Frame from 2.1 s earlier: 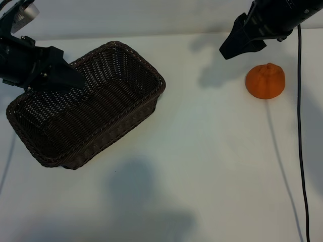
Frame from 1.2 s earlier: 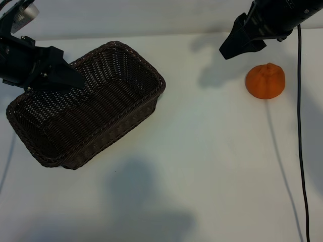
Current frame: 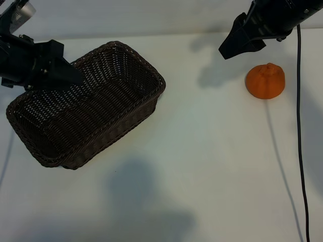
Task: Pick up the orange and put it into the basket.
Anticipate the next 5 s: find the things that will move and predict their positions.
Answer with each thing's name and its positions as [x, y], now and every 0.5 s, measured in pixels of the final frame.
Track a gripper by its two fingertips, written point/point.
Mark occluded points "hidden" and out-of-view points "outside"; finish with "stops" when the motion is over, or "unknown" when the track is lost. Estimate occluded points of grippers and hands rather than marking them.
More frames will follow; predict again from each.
robot's left gripper: [70, 87]/[82, 81] [27, 81]/[40, 72] outside outside outside outside outside [18, 131]/[31, 119] [22, 136]/[35, 125] [16, 146]/[30, 134] [9, 143]/[23, 131]

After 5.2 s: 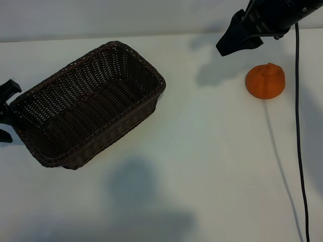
dark brown wicker basket: [86, 104] [86, 104] [86, 104] [86, 104] [96, 109] [98, 98] [95, 80] [90, 71] [107, 77] [138, 83] [149, 90]
robot's left gripper: [8, 139]/[22, 128] [10, 135]/[24, 123] [16, 144]/[29, 132] [39, 149]/[52, 138] [45, 145]/[50, 141] [43, 132]/[48, 128] [33, 102]/[39, 98] [27, 101]/[33, 98] [37, 103]/[43, 100] [75, 100]/[81, 98] [101, 97]/[107, 95]

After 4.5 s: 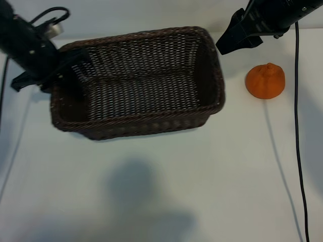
dark brown wicker basket: [139, 83] [150, 90] [160, 96] [171, 103] [178, 102] [178, 102] stops
robot's left gripper: [77, 99]/[82, 97] [101, 97]/[107, 95] [103, 103]/[109, 102] [115, 112]/[120, 111] [121, 111]/[126, 109] [121, 111]/[126, 109] [117, 115]/[135, 109] [110, 114]/[129, 109] [102, 108]/[121, 103] [96, 99]/[116, 94] [74, 72]/[96, 67]

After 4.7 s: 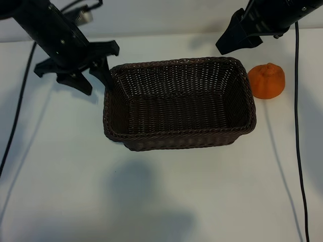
robot's left gripper: [92, 92]/[113, 86] [69, 62]/[90, 56] [73, 74]/[94, 69] [56, 72]/[75, 64] [51, 86]/[70, 79] [56, 85]/[74, 77] [60, 82]/[77, 74] stops
robot's right gripper: [221, 48]/[236, 39] [221, 48]/[236, 39] [221, 48]/[236, 39] [221, 48]/[236, 39] [221, 48]/[236, 39] [221, 48]/[236, 39] [221, 48]/[236, 39] [219, 46]/[234, 38] [224, 42]/[242, 36] [277, 22]/[297, 21] [287, 22]/[306, 21]

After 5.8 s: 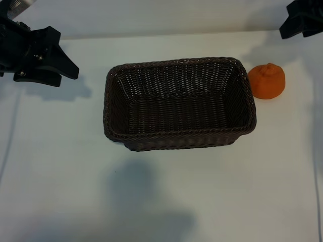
orange: [265, 81] [265, 81] [265, 81] [265, 81] [265, 81] [266, 81] [266, 80] [269, 74] [278, 57] [286, 53] [287, 51]
robot's right gripper: [284, 35]/[302, 34] [282, 50]/[301, 48] [280, 52]/[298, 50] [274, 63]/[291, 61] [268, 66]/[285, 64] [264, 80]/[280, 78] [271, 78]/[272, 78] [274, 69]/[276, 69] [284, 51]/[286, 51] [293, 45]/[295, 45] [294, 48]/[296, 48]

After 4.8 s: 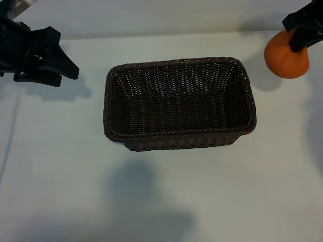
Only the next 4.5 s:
orange: [287, 54] [285, 47] [270, 43] [225, 56] [190, 49] [186, 81] [190, 94] [194, 101] [194, 107] [194, 107]
robot's right gripper: [294, 48]/[296, 48] [296, 39]/[297, 38] [279, 37]/[281, 37] [223, 51]/[224, 51] [194, 46]/[196, 46] [187, 77]/[189, 77] [191, 84]/[192, 83] [194, 92]/[196, 91] [189, 98]/[203, 91] [190, 84]/[205, 77]

